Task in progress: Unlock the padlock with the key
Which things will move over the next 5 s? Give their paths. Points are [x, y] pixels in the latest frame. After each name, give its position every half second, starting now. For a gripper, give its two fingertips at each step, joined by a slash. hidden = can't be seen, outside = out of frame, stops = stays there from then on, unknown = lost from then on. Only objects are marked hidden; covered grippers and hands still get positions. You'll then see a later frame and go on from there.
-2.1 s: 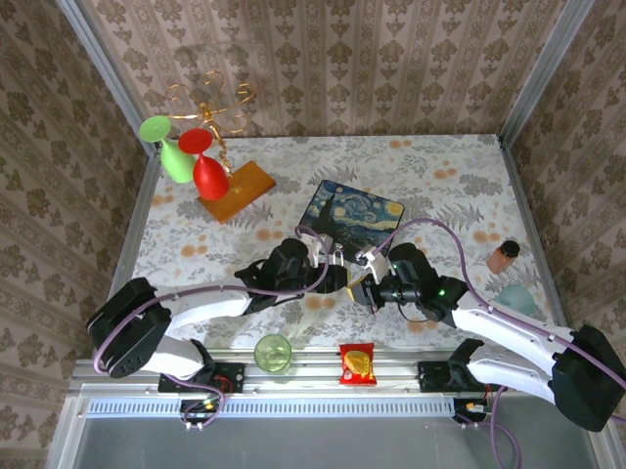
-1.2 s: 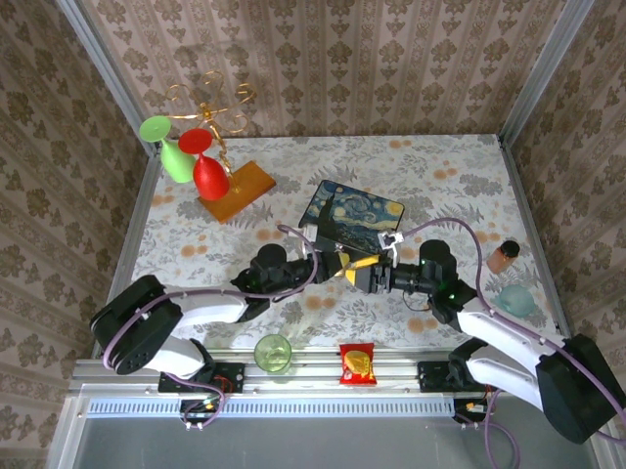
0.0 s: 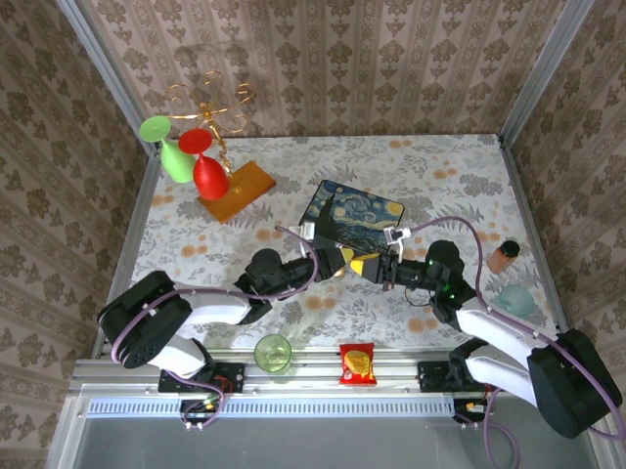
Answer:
brass padlock: [338, 265] [338, 265] [339, 265] [341, 263] [343, 262] [346, 258] [348, 252] stops
small silver key: [352, 262] [360, 277] [367, 283] [367, 286] [367, 289] [362, 287] [355, 277] [357, 267] [358, 262] stops
robot's left gripper: [350, 252]/[352, 252] [322, 254]/[336, 253] [328, 267]/[345, 269] [335, 265]/[346, 268] [343, 264]/[345, 264] [344, 262]/[345, 262] [347, 253]/[348, 253] stops
robot's right gripper: [352, 263]/[352, 263] [362, 275]/[362, 275] [369, 281]/[369, 281] [372, 286]/[373, 286] [373, 288]/[374, 288] [364, 290]/[364, 290] [357, 281]/[357, 281] [361, 269]/[361, 269] stops

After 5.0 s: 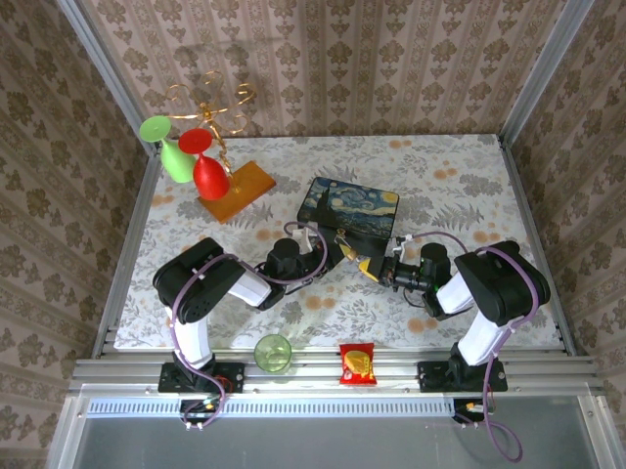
Starry Night painted box: [348, 218] [350, 217] [353, 215] [361, 221] stops
brass padlock: [346, 250] [350, 249] [357, 250] [364, 261] [366, 265] [365, 264] [365, 263] [366, 261] [365, 262] [362, 262] hidden
small silver key: [358, 262] [361, 260] [365, 260] [370, 274] [372, 279] [370, 279] [369, 277] [370, 274] [369, 275] [366, 276] hidden
robot's left gripper: [348, 251]/[349, 251] [354, 253]/[354, 253] [357, 251]/[357, 251] [365, 267]/[366, 266] [365, 270]/[369, 267] [369, 269]/[374, 266] [366, 263]/[366, 262] stops
robot's right gripper: [360, 265]/[361, 265] [364, 260]/[364, 260] [364, 261]/[364, 261] [372, 279]/[373, 279] [371, 281]/[371, 281] [368, 280]/[369, 280] [366, 279]/[367, 279] [367, 275]/[368, 275] [370, 265]/[381, 266] [362, 281]/[373, 278] [360, 278]/[366, 274]

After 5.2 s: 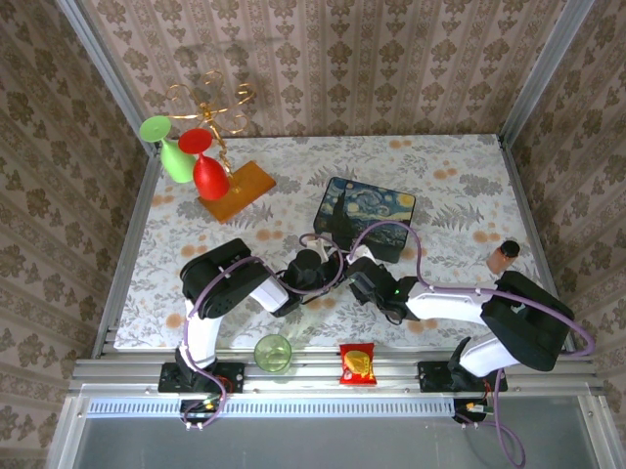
robot's left gripper: [361, 260]/[362, 259] [359, 262]/[360, 261] [349, 259]/[353, 256] [353, 255]/[355, 254] [354, 258]/[358, 257] [347, 256]/[354, 254] [340, 254]/[346, 253] [338, 255]/[344, 254] [342, 235]/[350, 235] [354, 214]/[362, 218] [355, 219]/[360, 222]
robot's right gripper: [361, 276]/[364, 275] [358, 280]/[359, 279] [359, 281]/[360, 281] [364, 285]/[366, 285] [369, 281]/[379, 283] [366, 261]/[378, 262] [358, 263]/[367, 263] [357, 264]/[361, 264] [361, 265]/[361, 265] [357, 257]/[357, 257] [366, 257]/[367, 257]

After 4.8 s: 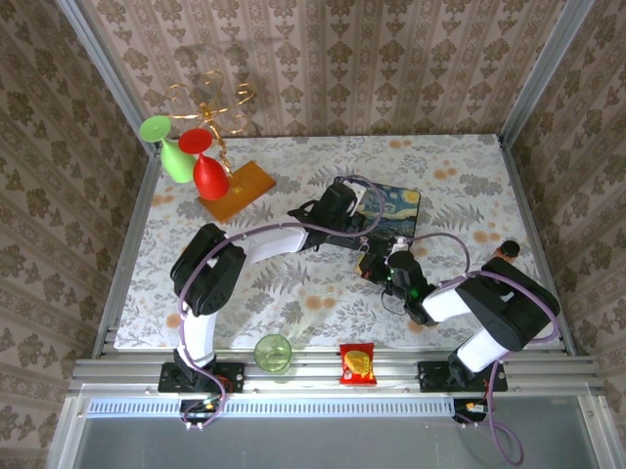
Starry Night painted box: [371, 216] [374, 216] [370, 213] [365, 210] [360, 207] [356, 208] [352, 209] [349, 209] [346, 208] [343, 205] [339, 205]
brass padlock: [363, 260] [367, 261] [369, 256] [373, 251] [377, 249] [378, 250] [375, 251] [370, 251] hidden hidden [361, 244]
robot's left gripper: [353, 218]/[359, 220] [357, 220]/[361, 222] [355, 221]/[359, 222] [354, 221]/[358, 222] [350, 220]/[354, 223] [347, 221]/[353, 224] [341, 221]/[353, 228] [329, 222]/[345, 235] [328, 221]/[343, 234] stops
robot's right gripper: [363, 257]/[363, 257] [369, 255]/[370, 256] [372, 251]/[372, 251] [378, 244]/[378, 245] [392, 236]/[392, 236] [392, 226]/[395, 228] [378, 251]/[389, 254] [362, 257]/[374, 256] [369, 253]/[372, 252] [369, 249]/[371, 248] [369, 251]/[385, 250]

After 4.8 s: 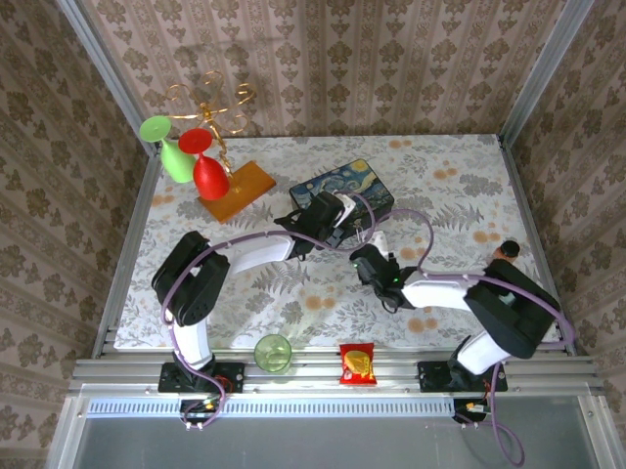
Starry Night painted box: [341, 204] [335, 207] [332, 207] [329, 206] [327, 204] [333, 207] [330, 209] [327, 209] [323, 210] [316, 211] [312, 210]
brass padlock: [361, 244] [361, 244] [358, 245] [356, 244] [355, 240] [358, 244] [354, 248] [358, 241] [368, 236] [378, 237] hidden
robot's left gripper: [325, 218]/[340, 230] [319, 222]/[335, 236] [317, 223]/[334, 237] [317, 223]/[333, 237] [320, 222]/[334, 234] [321, 224]/[336, 237] [321, 229]/[333, 242] [319, 233]/[330, 246] [312, 236]/[322, 250] [284, 236]/[300, 252] [258, 245]/[290, 258]
robot's right gripper: [365, 260]/[381, 257] [365, 244]/[378, 244] [358, 240]/[363, 239] [357, 237]/[358, 237] [357, 233]/[358, 233] [363, 236]/[363, 236] [355, 239]/[355, 239] [358, 230]/[358, 230] [377, 225]/[378, 226] [387, 222]/[387, 222] [408, 247]/[409, 247]

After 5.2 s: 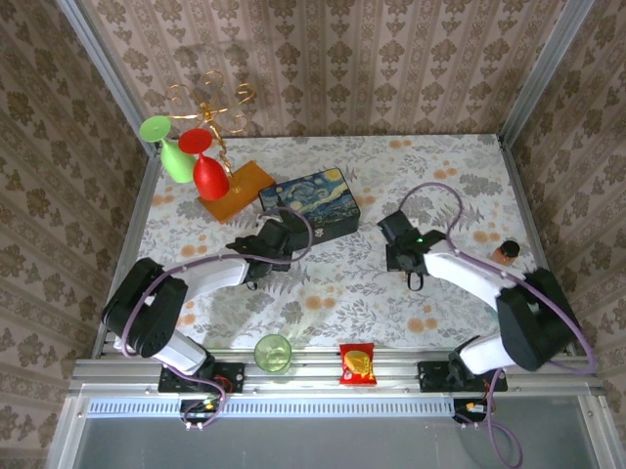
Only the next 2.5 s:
robot's left gripper: [248, 246]/[281, 252] [244, 245]/[278, 247] [238, 235]/[273, 236] [188, 242]/[225, 242] [181, 228]/[215, 225] [186, 223]/[220, 222]
robot's right gripper: [404, 256]/[405, 256] [389, 261]/[390, 261] [390, 243]/[410, 243] [437, 219]/[473, 225] [426, 221]/[459, 225] [423, 217]/[457, 219]

